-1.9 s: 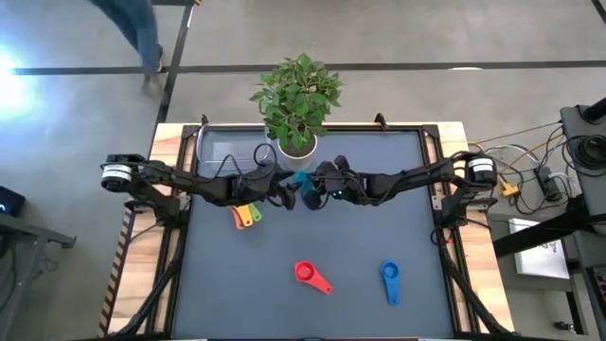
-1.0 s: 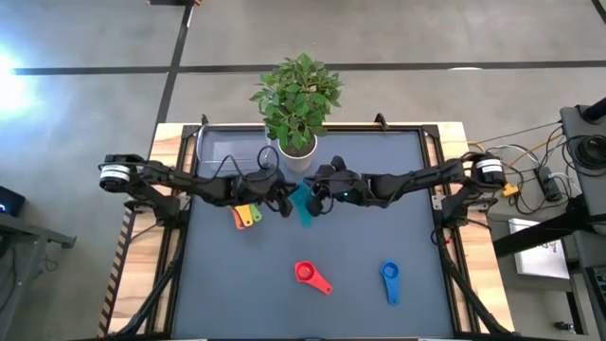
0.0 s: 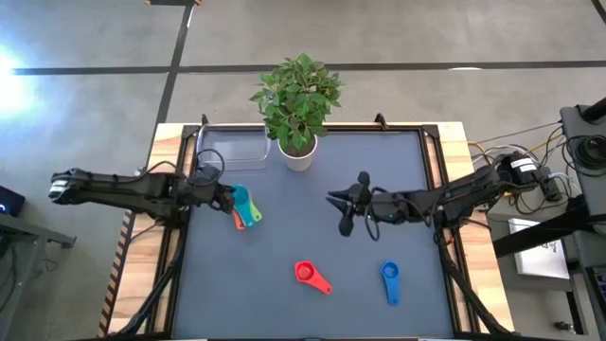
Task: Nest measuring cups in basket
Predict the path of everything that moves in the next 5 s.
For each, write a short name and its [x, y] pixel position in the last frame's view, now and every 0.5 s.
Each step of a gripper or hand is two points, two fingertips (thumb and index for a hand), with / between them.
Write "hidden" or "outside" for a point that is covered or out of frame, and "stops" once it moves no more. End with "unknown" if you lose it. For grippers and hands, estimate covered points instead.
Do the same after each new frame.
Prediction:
red measuring cup: [312, 277] [312, 277] [312, 277] [312, 277] [312, 277] [312, 277] [312, 277] [312, 277] [312, 267] [283, 232] [276, 204]
robot's left gripper: [235, 189]/[235, 189] [229, 187]/[229, 187] [228, 188]/[230, 189] [233, 182]/[240, 187] [252, 184]/[256, 191] [253, 190]/[255, 197] [253, 198]/[254, 206] [253, 199]/[255, 206] [253, 196]/[254, 204] [251, 193]/[254, 200] [246, 194]/[248, 200]
robot's right gripper: [326, 198]/[327, 194] [326, 201]/[328, 198] [325, 199]/[326, 196] [323, 206]/[324, 203] [320, 226]/[321, 223] [307, 240]/[308, 232] [302, 261]/[301, 249] [304, 267]/[303, 256] [306, 255]/[306, 255] [282, 218]/[282, 217] [277, 191]/[277, 191]

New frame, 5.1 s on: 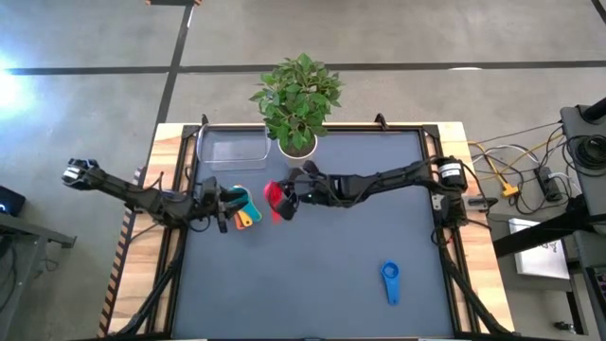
red measuring cup: [275, 198] [272, 187] [271, 185] [267, 185] [262, 185] [256, 185] [247, 192] [239, 200] stops
robot's left gripper: [246, 194]/[248, 201] [249, 191]/[252, 198] [253, 189]/[258, 200] [260, 186]/[268, 198] [262, 184]/[268, 191] [262, 189]/[262, 189] [249, 203]/[249, 203] [243, 204]/[243, 204] [239, 207]/[241, 208] [236, 208]/[241, 213] [245, 199]/[250, 208]
robot's right gripper: [278, 185]/[278, 185] [278, 173]/[278, 173] [278, 173]/[278, 173] [278, 173]/[278, 173] [275, 175]/[275, 175] [273, 184]/[274, 183] [293, 197]/[296, 189] [313, 195]/[316, 186] [313, 196]/[316, 188] [319, 198]/[322, 190] [349, 221]/[352, 215]

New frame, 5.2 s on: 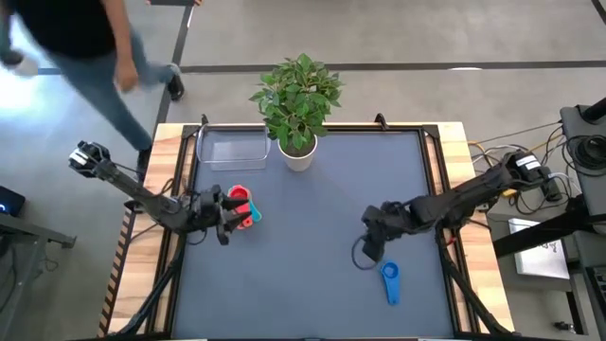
blue measuring cup: [390, 280] [390, 280] [390, 280] [380, 271] [329, 224] [273, 213] [253, 202] [247, 199] [251, 196] [269, 191] [277, 190]
hand on the right: [116, 83]/[124, 92] [120, 141]/[130, 143] [58, 335]/[69, 339] outside outside outside outside outside outside outside outside
robot's left gripper: [249, 201]/[251, 212] [253, 208]/[255, 218] [255, 210]/[256, 220] [249, 195]/[253, 205] [239, 185]/[243, 194] [223, 177]/[228, 184] [226, 186]/[231, 192] [225, 185]/[233, 194] stops
robot's right gripper: [363, 241]/[366, 234] [387, 260]/[390, 253] [394, 268]/[397, 261] [391, 265]/[392, 263] [328, 210]/[329, 210] [271, 197]/[271, 197] [251, 189]/[251, 189] [246, 185]/[246, 185] [245, 188]/[247, 183] [264, 194]/[266, 185] [281, 192]/[282, 183]

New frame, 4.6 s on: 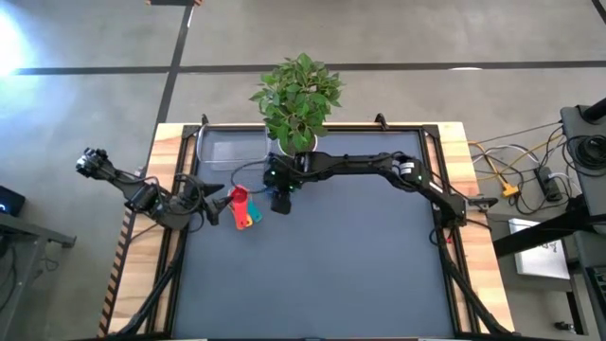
blue measuring cup: [274, 189] [278, 190] [275, 192] [274, 192] [274, 192] [273, 191] [255, 194] [247, 194] stops
robot's right gripper: [273, 195]/[275, 186] [281, 192]/[281, 183] [277, 196]/[276, 187] [274, 197]/[273, 187] [273, 197]/[272, 188] [269, 191]/[269, 191] [245, 195]/[245, 195] [239, 196]/[239, 195] [237, 197]/[237, 196] [236, 206]/[237, 202] [245, 207]/[245, 195]

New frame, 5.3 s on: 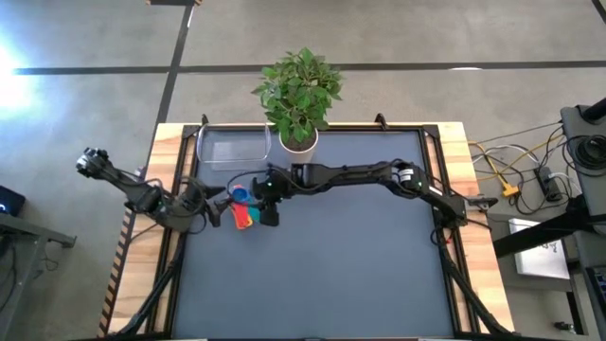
blue measuring cup: [249, 195] [248, 194] [248, 194] [248, 194] [248, 194] [248, 196] [244, 199] [240, 201] stops
robot's left gripper: [227, 189]/[234, 198] [227, 189]/[236, 197] [227, 190]/[236, 197] [224, 193]/[234, 199] [224, 195]/[234, 201] [224, 196]/[234, 202] [224, 198]/[234, 205] [223, 197]/[232, 205] [232, 221]/[238, 231] [233, 221]/[240, 229] [233, 218]/[241, 225]
robot's right gripper: [253, 206]/[253, 197] [258, 205]/[258, 198] [264, 185]/[264, 184] [263, 180]/[263, 180] [263, 180]/[263, 180] [259, 184]/[259, 184] [255, 185]/[255, 185] [256, 194]/[256, 194] [255, 198]/[255, 198] [253, 205]/[253, 205] [249, 213]/[249, 213]

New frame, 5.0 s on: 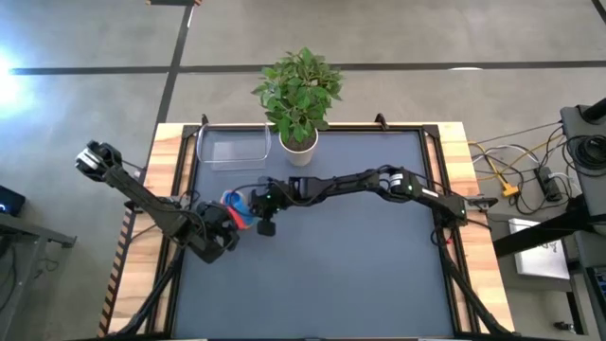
robot's left gripper: [233, 218]/[241, 225] [233, 216]/[241, 223] [224, 215]/[232, 222] [222, 209]/[231, 214] [221, 215]/[229, 222] [217, 219]/[226, 224] [216, 218]/[225, 223] [220, 224]/[229, 231] [231, 206]/[238, 218] [239, 194]/[242, 211] [247, 194]/[247, 215]
robot's right gripper: [249, 213]/[249, 213] [250, 214]/[250, 214] [254, 212]/[254, 212] [251, 219]/[251, 219] [250, 224]/[250, 224] [254, 212]/[254, 212] [256, 207]/[256, 207] [258, 206]/[258, 206] [279, 205]/[279, 205] [299, 202]/[299, 202] [300, 203]/[300, 203]

